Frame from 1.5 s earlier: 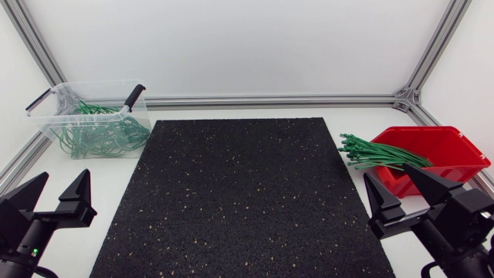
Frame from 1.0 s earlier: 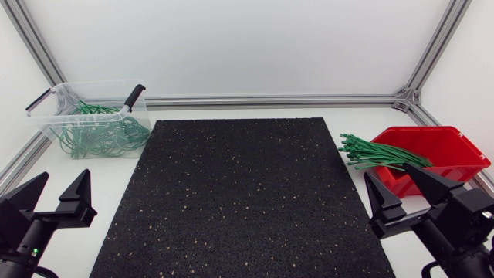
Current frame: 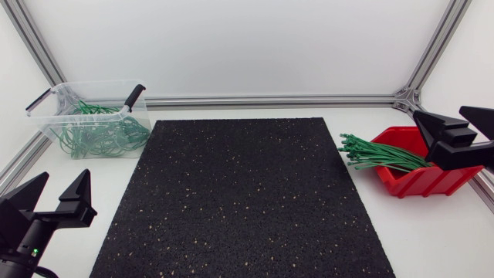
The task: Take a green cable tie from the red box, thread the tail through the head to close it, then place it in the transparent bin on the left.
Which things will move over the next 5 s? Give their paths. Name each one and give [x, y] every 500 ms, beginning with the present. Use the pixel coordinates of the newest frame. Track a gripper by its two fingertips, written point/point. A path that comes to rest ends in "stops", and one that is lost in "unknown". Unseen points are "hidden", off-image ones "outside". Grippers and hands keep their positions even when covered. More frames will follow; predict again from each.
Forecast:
green cable tie: [389, 163] [389, 163] [389, 163] [389, 163] [389, 163] [389, 164] [392, 168] [396, 173] stops
green cable tie: [385, 164] [385, 164] [385, 164] [385, 164] [385, 164] [386, 165] [389, 168] [394, 175] stops
robot's right gripper: [408, 114]/[460, 109] [402, 113]/[450, 95] [385, 145]/[410, 120] [386, 168]/[395, 142] [381, 186]/[381, 159] [375, 191]/[375, 164] [375, 196]/[374, 169] [381, 197]/[380, 167] [379, 207]/[375, 176] [370, 205]/[367, 175] [369, 203]/[365, 173]

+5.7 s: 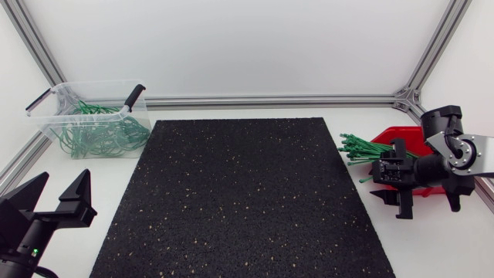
green cable tie: [396, 174] [396, 174] [397, 173] [399, 167] [407, 153] [421, 133] [420, 136] [402, 152] [398, 156] stops
green cable tie: [394, 175] [396, 175] [396, 174] [398, 169] [404, 157] [414, 141] [414, 143] [396, 160] [391, 164] stops
robot's right gripper: [370, 195]/[369, 176] [372, 184]/[372, 175] [375, 180]/[375, 178] [372, 176]/[372, 175] [381, 148]/[381, 148] [399, 118]/[399, 118] [407, 109]/[407, 109] [388, 164]/[391, 150] [393, 168]/[399, 135] [382, 173]/[387, 147] [377, 169]/[380, 155]

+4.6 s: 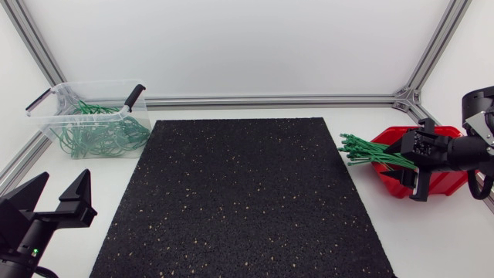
green cable tie: [398, 156] [398, 156] [399, 159] [402, 159] [402, 150] [380, 157] [344, 170] [316, 177] [291, 189] [277, 197] [270, 203]
robot's left gripper: [49, 174]/[93, 171] [49, 174]/[93, 171] [49, 174]/[93, 171] [50, 174]/[94, 171] [53, 174]/[97, 172] [58, 181]/[98, 179] [63, 171]/[97, 168] [91, 154]/[121, 156] [145, 147]/[166, 158] [179, 146]/[195, 156] [199, 147]/[215, 159]
robot's right gripper: [379, 175]/[383, 152] [376, 169]/[378, 158] [377, 163]/[377, 161] [382, 159]/[382, 159] [389, 132]/[389, 132] [365, 133]/[365, 133] [325, 146]/[325, 146] [293, 148]/[293, 148] [265, 153]/[265, 153] [253, 165]/[253, 165] [248, 163]/[248, 163]

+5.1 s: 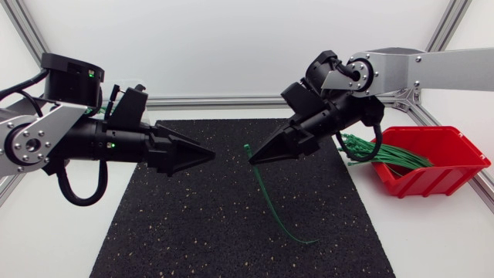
green cable tie: [269, 204] [266, 205] [270, 188] [276, 175] [271, 169] [258, 184] [250, 187] [246, 191] [243, 195] [242, 199] [239, 202]
robot's left gripper: [200, 147]/[216, 159] [200, 152]/[218, 155] [204, 162]/[223, 157] [204, 168]/[224, 161] [198, 161]/[222, 162] [210, 156]/[243, 168] [222, 159]/[259, 177] [225, 157]/[256, 172] [234, 157]/[249, 165] [239, 166]/[243, 168] [235, 166]/[242, 170]
robot's right gripper: [247, 164]/[247, 164] [243, 159]/[243, 159] [238, 158]/[238, 158] [240, 152]/[240, 152] [251, 127]/[251, 127] [250, 130]/[250, 130] [244, 130]/[244, 130] [244, 130]/[244, 130] [239, 137]/[239, 137] [237, 141]/[237, 141] [233, 145]/[233, 145]

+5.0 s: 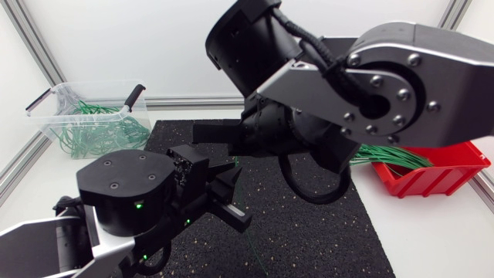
green cable tie: [239, 202] [230, 195] [215, 194] [216, 200] [219, 204] [220, 206] [223, 203] [225, 200] [226, 198] stops
robot's left gripper: [235, 166]/[242, 170] [237, 162]/[238, 163] [231, 155]/[231, 155] [234, 164]/[234, 164] [239, 168]/[239, 168] [239, 171]/[240, 172] [241, 169]/[241, 169] [242, 162]/[242, 162] stops
robot's right gripper: [233, 145]/[233, 145] [233, 146]/[233, 146] [235, 119]/[244, 119] [256, 130]/[262, 128] [245, 166]/[246, 156] [238, 168]/[239, 157] [236, 173]/[237, 162] [230, 188]/[229, 176] [226, 185]/[226, 181] stops

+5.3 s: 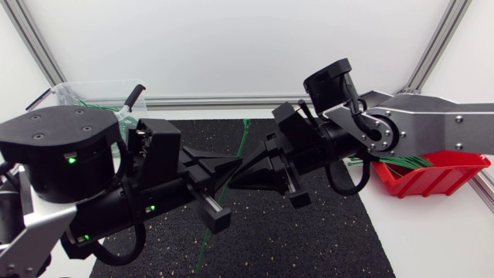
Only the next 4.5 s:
green cable tie: [222, 196] [222, 196] [237, 205] [245, 216] [241, 220] [236, 225] stops
robot's left gripper: [242, 163]/[242, 163] [243, 164]/[243, 164] [224, 153]/[231, 159] [214, 152]/[229, 169] [229, 155]/[244, 183] [237, 168]/[245, 194] [237, 166]/[241, 177] [240, 170]/[243, 178] [241, 171]/[243, 177] [240, 169]/[241, 172]
robot's right gripper: [225, 187]/[225, 182] [221, 185]/[221, 185] [238, 200]/[238, 199] [244, 212]/[244, 212] [236, 220]/[236, 220] [231, 228]/[231, 228] stops

